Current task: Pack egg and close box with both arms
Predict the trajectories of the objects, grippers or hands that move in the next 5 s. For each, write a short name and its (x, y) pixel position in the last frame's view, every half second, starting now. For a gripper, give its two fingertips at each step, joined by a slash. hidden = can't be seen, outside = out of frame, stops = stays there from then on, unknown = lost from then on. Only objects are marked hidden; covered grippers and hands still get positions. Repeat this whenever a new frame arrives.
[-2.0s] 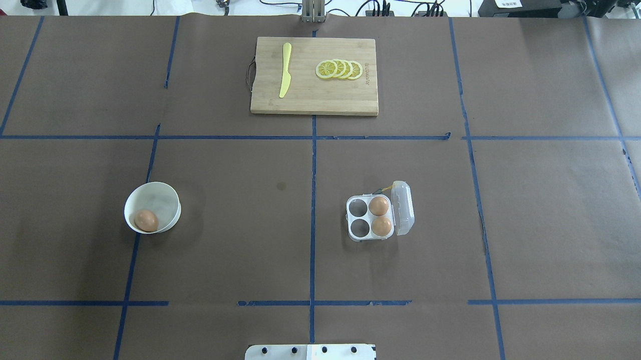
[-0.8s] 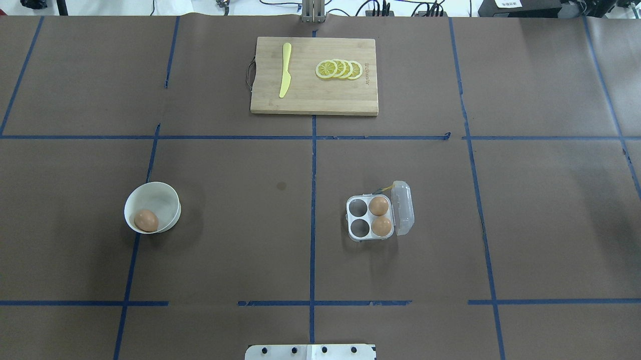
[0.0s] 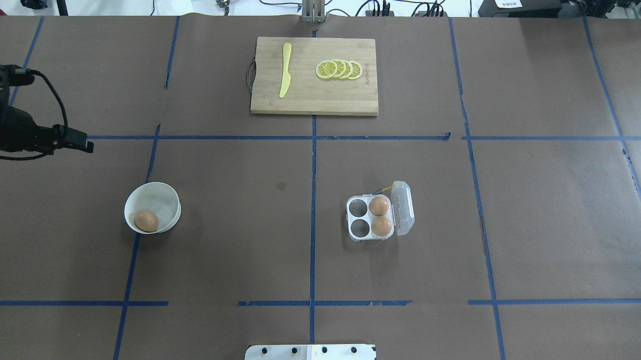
robot's left gripper: (57, 151)/(93, 149) (120, 184)/(160, 176) (127, 203)/(161, 195) (129, 209)/(162, 202) (133, 216)/(164, 211) (134, 221)/(165, 215) (135, 224)/(165, 219) (136, 225)/(166, 221) (141, 226)/(167, 222) (145, 226)/(167, 223) (143, 219)/(165, 216)

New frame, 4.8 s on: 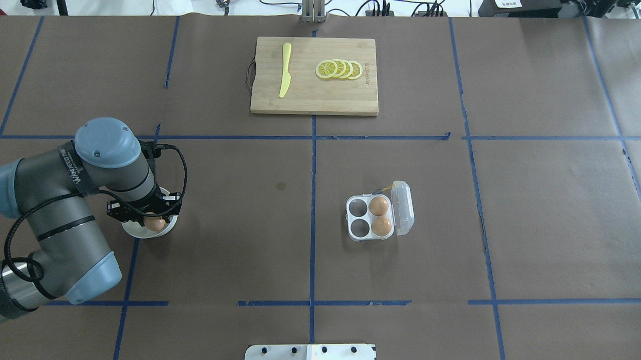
brown egg: (154, 221) (147, 201) (208, 182) (294, 189) hidden hidden hidden (361, 229) stops
robot's left gripper: (145, 224)/(167, 221) (137, 204)/(160, 201) (201, 173)/(224, 172) (292, 184)/(315, 185) (347, 203)/(369, 204) (359, 210)/(380, 211) (358, 215)/(379, 216) (352, 215)/(384, 217) (349, 211)/(384, 213) (304, 188)/(337, 191) (244, 157)/(276, 166)
robot's right gripper: outside outside outside outside outside outside outside outside outside outside (567, 172)/(595, 168)

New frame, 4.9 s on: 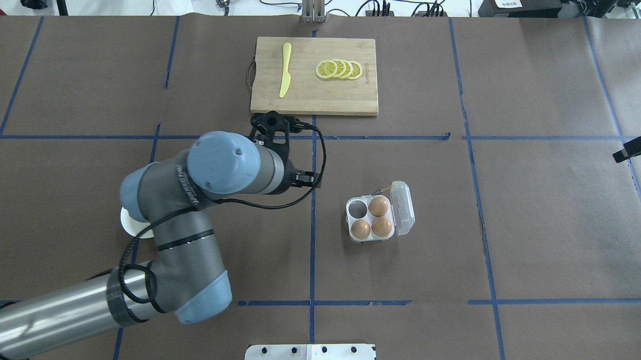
robot's left gripper: (252, 163)/(285, 170) (207, 135)/(238, 147) (174, 115)/(204, 131) (157, 107)/(186, 124) (99, 100)/(129, 119) outside/(18, 113) outside outside outside outside outside
robot's right gripper: (581, 167)/(610, 163) (499, 196)/(529, 195) (414, 227)/(447, 228) (354, 230)/(391, 234) (378, 208)/(418, 216) (454, 180)/(493, 194) (546, 169)/(586, 178) outside outside outside outside

